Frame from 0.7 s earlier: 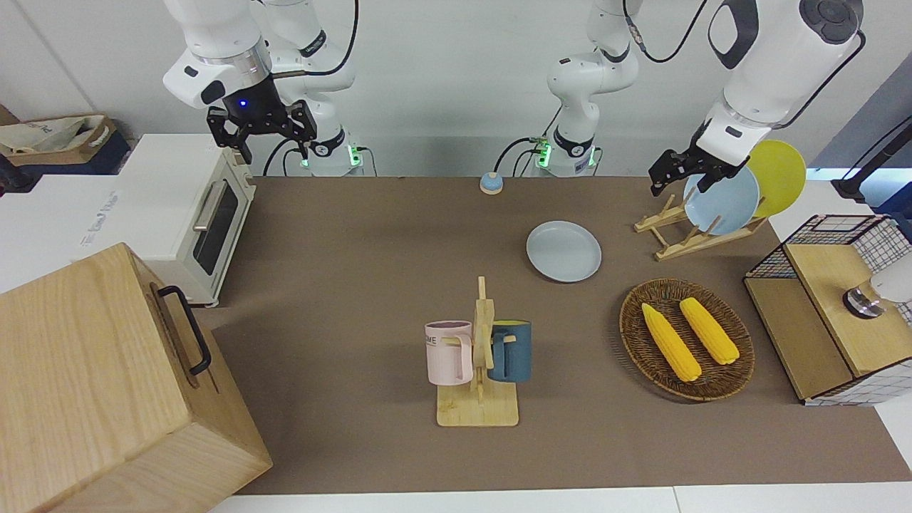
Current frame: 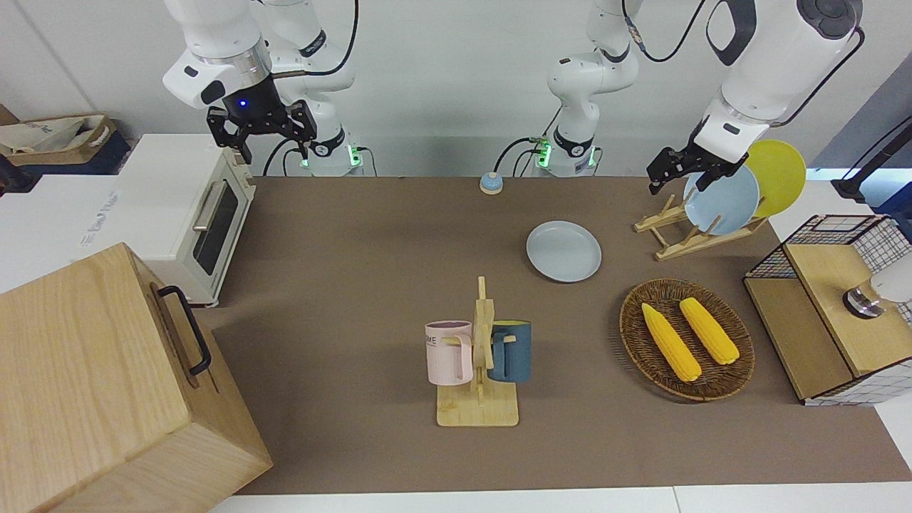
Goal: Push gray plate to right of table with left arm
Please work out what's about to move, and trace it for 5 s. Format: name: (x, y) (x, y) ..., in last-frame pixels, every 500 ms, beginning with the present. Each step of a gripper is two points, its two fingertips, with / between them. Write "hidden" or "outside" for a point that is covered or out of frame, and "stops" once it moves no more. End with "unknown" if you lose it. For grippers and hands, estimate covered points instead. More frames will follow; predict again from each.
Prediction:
gray plate: (563, 251) (563, 251) (563, 251) (563, 251) (563, 251) (563, 251) (566, 251) (562, 253) (534, 258) (505, 263) (459, 266)
right gripper: (653, 194)/(700, 190) (646, 191)/(692, 187) (631, 201)/(674, 197) (604, 230)/(643, 225) (586, 242)/(620, 238) (579, 251)/(609, 248) (586, 252)/(602, 250) (589, 252)/(594, 251) (562, 256)/(566, 255) (535, 259)/(538, 259) (490, 261)/(493, 261)

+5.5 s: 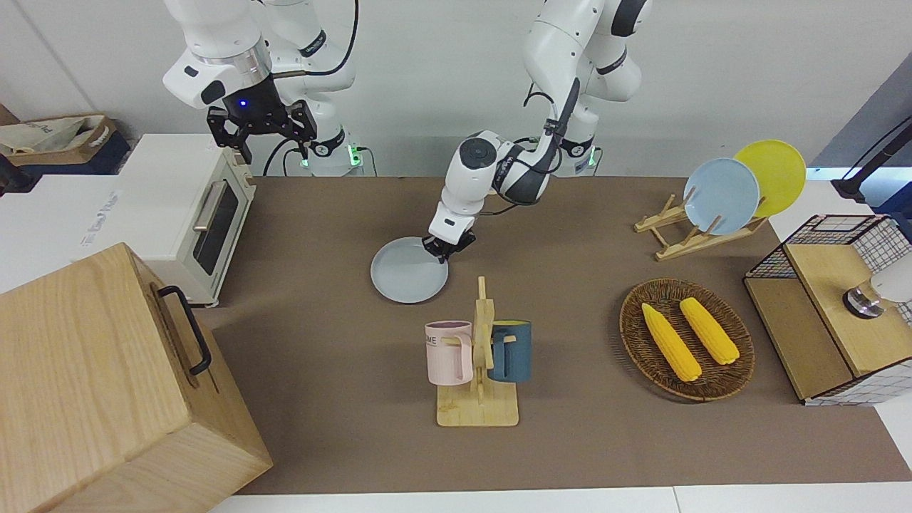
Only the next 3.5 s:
gray plate: (409, 269) (402, 268) (394, 267) stops
right gripper: (440, 262)/(443, 262) (431, 262)/(443, 261) (422, 262)/(443, 259) (437, 257)/(469, 253) (492, 243)/(532, 239) (557, 230)/(598, 228) (614, 221)/(658, 221) (650, 214)/(695, 214)

